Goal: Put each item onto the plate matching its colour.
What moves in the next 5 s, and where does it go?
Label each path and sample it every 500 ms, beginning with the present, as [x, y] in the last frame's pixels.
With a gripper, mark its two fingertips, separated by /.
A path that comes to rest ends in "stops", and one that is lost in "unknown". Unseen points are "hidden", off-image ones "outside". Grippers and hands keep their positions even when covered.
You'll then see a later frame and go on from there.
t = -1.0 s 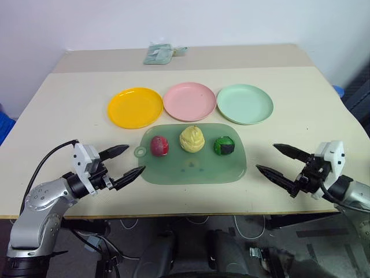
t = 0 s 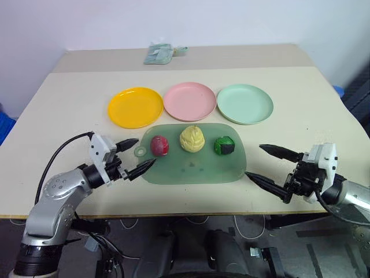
red fruit: [160, 146] [160, 146] [162, 138] [173, 100] [183, 93] [177, 104] [173, 104] [176, 104] stops
yellow pear: [192, 139] [193, 139] [194, 139] [196, 139] [197, 139] [194, 139] [191, 138] [194, 138] [169, 118] [130, 96] [126, 103]
left gripper: [139, 140]/[157, 159] [147, 136]/[164, 153] [156, 129]/[172, 143] [167, 95]/[183, 102] [177, 88]/[192, 94] [176, 97]/[196, 103] [182, 111]/[197, 121] [190, 122]/[202, 137] [162, 107]/[174, 113] [118, 87]/[136, 86] [121, 101]/[142, 103]
right gripper: [259, 145]/[245, 172] [247, 145]/[234, 175] [240, 144]/[228, 175] [244, 138]/[230, 167] [248, 124]/[229, 150] [248, 119]/[228, 145] [246, 123]/[226, 147] [247, 125]/[228, 149] [249, 126]/[229, 149] [247, 126]/[227, 149] [239, 127]/[221, 150]

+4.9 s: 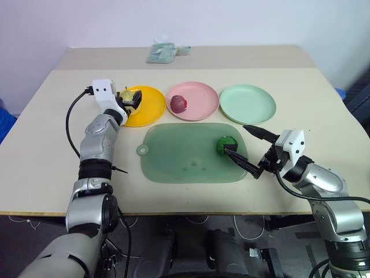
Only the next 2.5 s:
red fruit: [179, 104] [173, 104] [175, 104] [174, 104] stops
yellow pear: [127, 103] [122, 104] [124, 104] [123, 104] [120, 105] [120, 105]
green fruit with black patch: [227, 145] [222, 144] [223, 146] [242, 108] [248, 103] [250, 110]
left gripper: [118, 92]/[140, 90] [131, 134]/[146, 152] [138, 156]/[150, 180] [139, 140]/[155, 162] [141, 134]/[160, 152] [140, 140]/[160, 156]
right gripper: [242, 126]/[224, 149] [224, 132]/[209, 151] [224, 136]/[214, 152] [246, 99]/[235, 111] [256, 81]/[238, 91] [259, 71]/[238, 85]

